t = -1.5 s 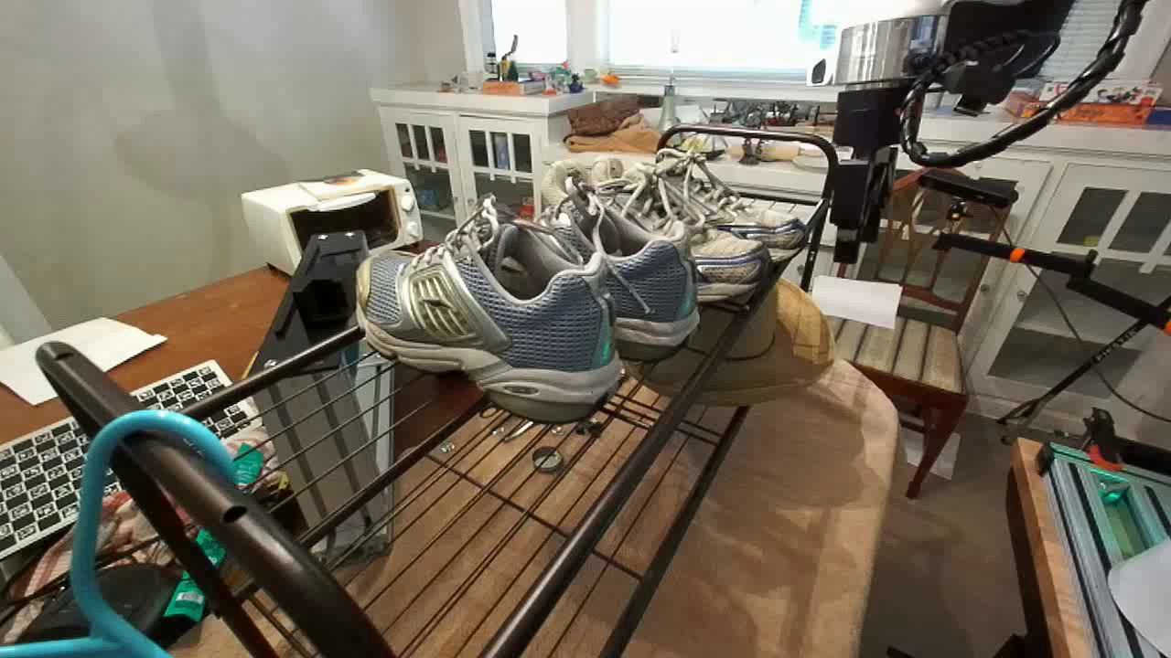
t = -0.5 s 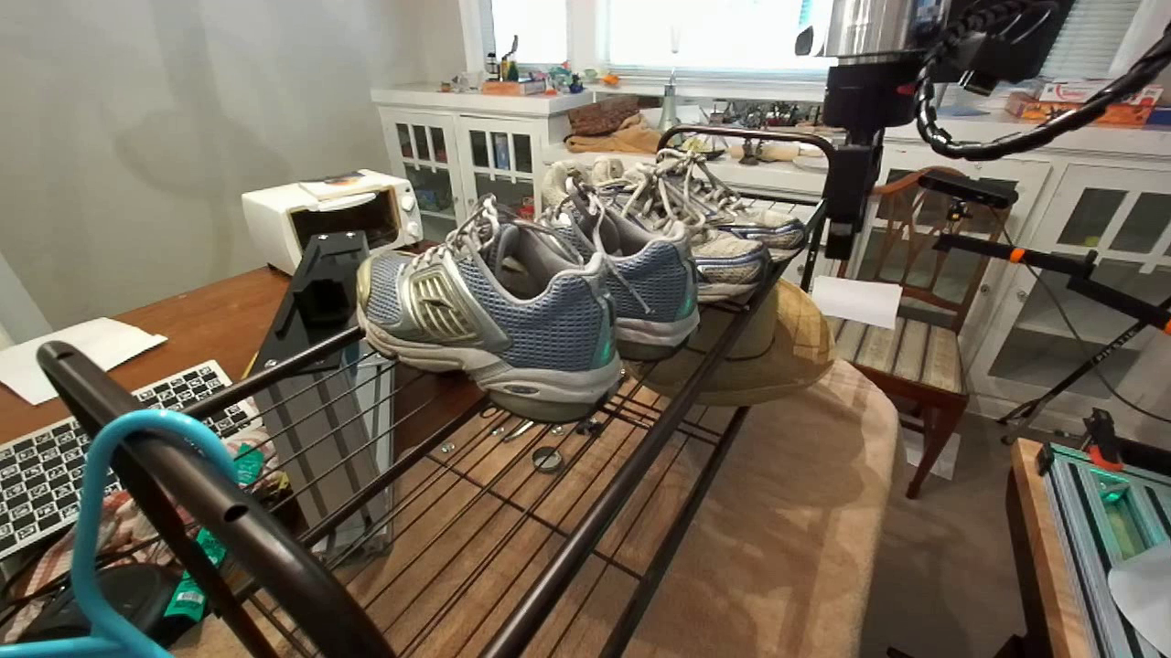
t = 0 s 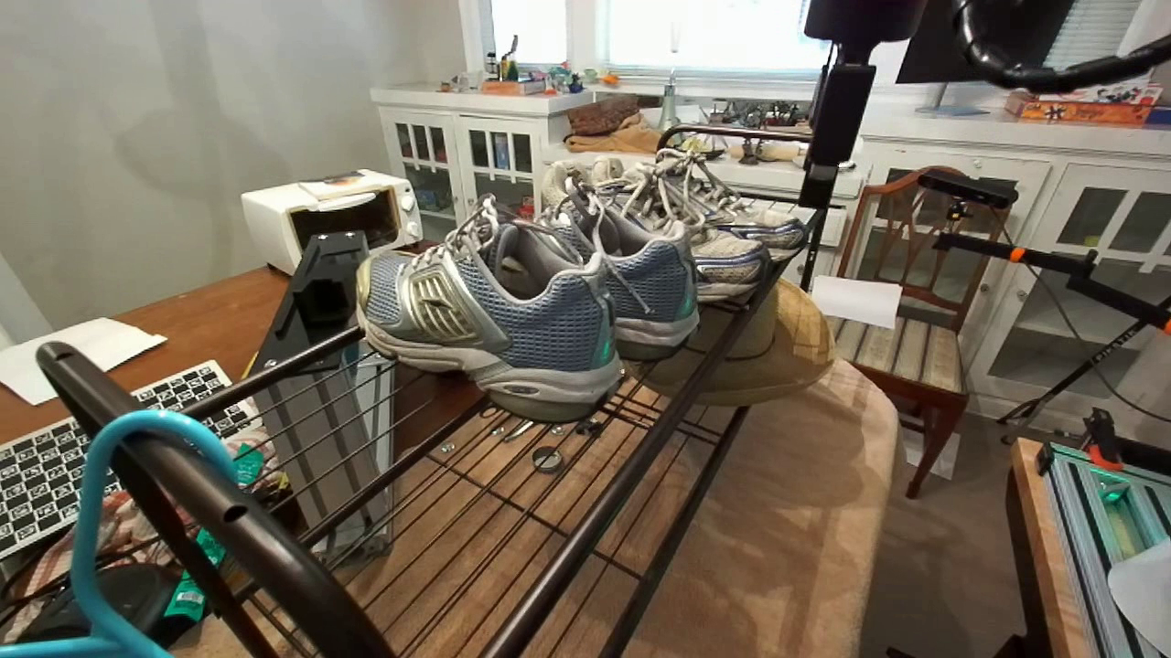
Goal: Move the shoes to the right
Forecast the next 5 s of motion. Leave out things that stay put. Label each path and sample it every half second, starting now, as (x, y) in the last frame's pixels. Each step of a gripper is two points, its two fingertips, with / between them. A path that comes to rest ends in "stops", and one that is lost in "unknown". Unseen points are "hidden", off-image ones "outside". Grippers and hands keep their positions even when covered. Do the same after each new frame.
gripper: (814, 172)/(812, 207) (749, 153)/(739, 187) (742, 153)/(731, 186) (742, 153)/(731, 186) (742, 153)/(731, 186) (740, 150)/(728, 183) (688, 113)/(671, 140) (664, 112)/(645, 139) (665, 111)/(645, 138) (667, 124)/(646, 153) (661, 146)/(624, 172)

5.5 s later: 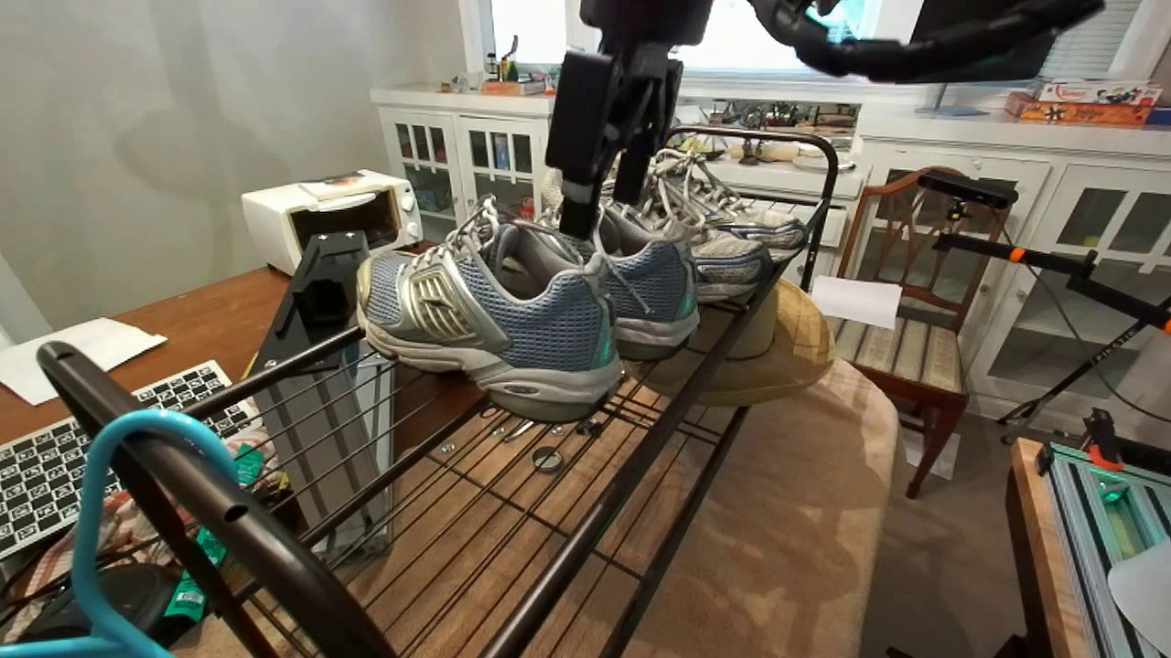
blue and silver sneaker: (490, 320) (490, 320) (490, 320) (490, 317) (489, 308) (489, 259) (490, 198) (524, 105) (555, 68) (578, 66) (597, 65)
blue and silver sneaker: (597, 276) (597, 276) (597, 276) (594, 276) (586, 262) (584, 211) (588, 157) (617, 87) (642, 59) (661, 58) (676, 58)
gripper: (623, 201)/(578, 234) (609, 227)/(561, 262) (603, 255)/(563, 288) (589, 276)/(576, 287) (584, 268)/(576, 275) (579, 207)/(572, 213) (584, 153)/(577, 158) (616, 58)/(608, 60) (673, 12)/(663, 12) (678, 29)/(668, 30) (677, 38)/(667, 39)

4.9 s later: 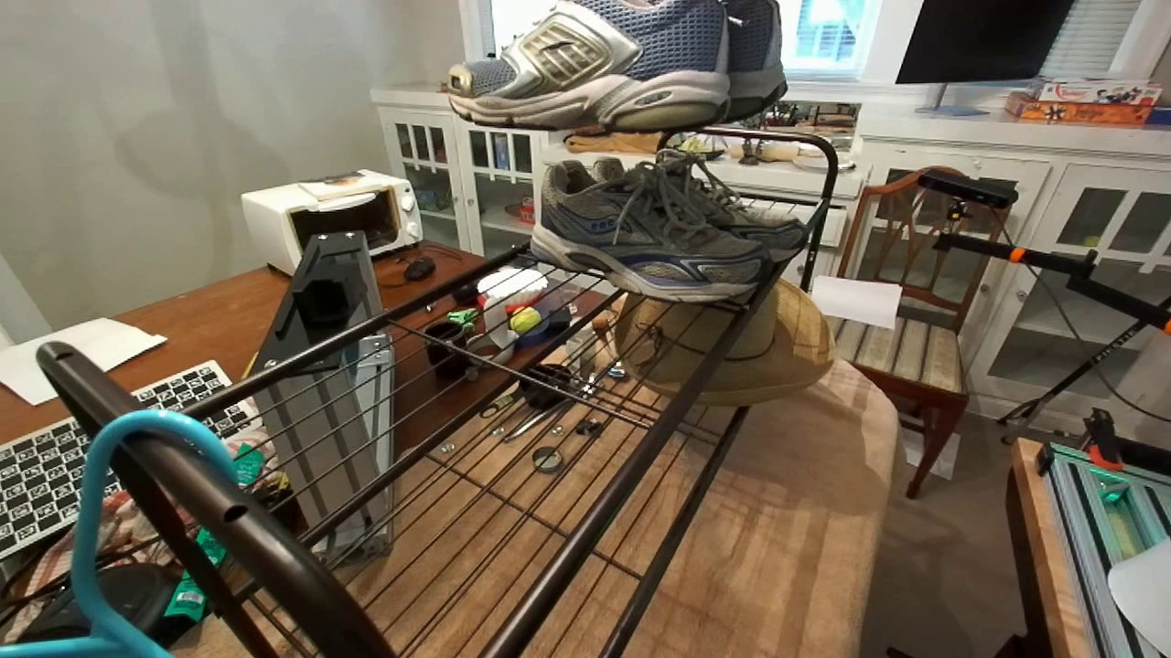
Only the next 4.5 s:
blue and silver sneaker: (595, 64) (602, 67) (610, 70) (626, 78) (648, 92) (667, 125) (684, 145) (701, 160) (706, 174) (706, 175)
blue and silver sneaker: (675, 57) (678, 60) (681, 64) (693, 73) (709, 86) (719, 118) (731, 138) (744, 152) (751, 168) (752, 170)
gripper: (678, 30)/(668, 31) (677, 57)/(667, 58) (674, 49)/(664, 49) (686, 50)/(677, 50) (704, 73)/(696, 74) (711, 110)/(705, 112) (719, 138)/(714, 140) (735, 149)/(729, 152) (749, 142)/(738, 148) (764, 92)/(729, 98)

